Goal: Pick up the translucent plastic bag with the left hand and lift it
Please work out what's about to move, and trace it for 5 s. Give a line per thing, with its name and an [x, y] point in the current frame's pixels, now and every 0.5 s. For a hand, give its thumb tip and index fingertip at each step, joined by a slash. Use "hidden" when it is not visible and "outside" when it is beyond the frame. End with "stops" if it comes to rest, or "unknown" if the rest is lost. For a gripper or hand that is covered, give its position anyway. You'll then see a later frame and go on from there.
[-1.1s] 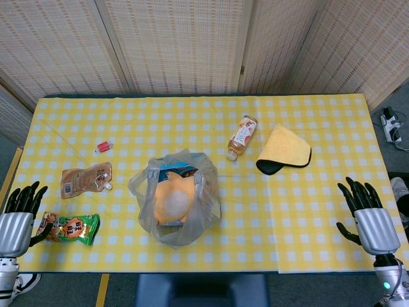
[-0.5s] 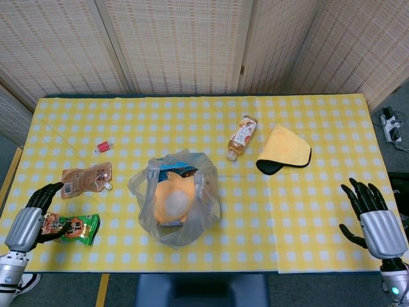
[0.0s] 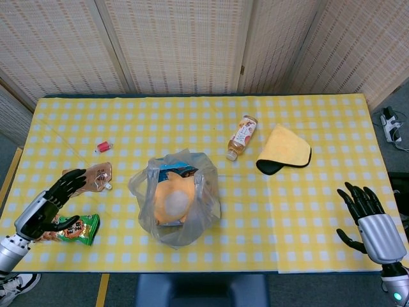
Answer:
left robot hand: [79, 217]/[85, 170] [82, 218]/[97, 165] [95, 224]/[113, 169] [114, 227]/[137, 175] [132, 229]/[156, 179] [142, 226]/[164, 176] [146, 217]/[169, 166] [151, 218]/[172, 166] [159, 226]/[181, 175] [166, 231]/[189, 181] [172, 231]/[195, 182]

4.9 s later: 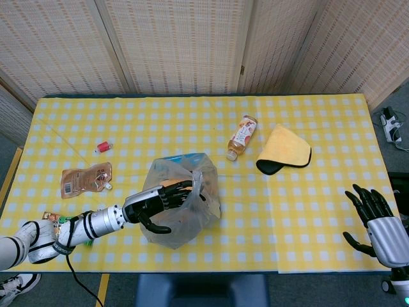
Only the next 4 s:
translucent plastic bag with contents: [181, 200] [181, 200] [182, 199] [184, 198] [186, 198] [189, 202] [190, 204] [186, 200] [170, 178]
left robot hand: [171, 231]/[194, 182] [175, 233]/[196, 184] [177, 227]/[196, 176] [179, 226]/[201, 173] [184, 232]/[215, 178] [186, 229]/[207, 200] [180, 214]/[190, 204] [171, 197]/[180, 189] [156, 156]/[166, 144]

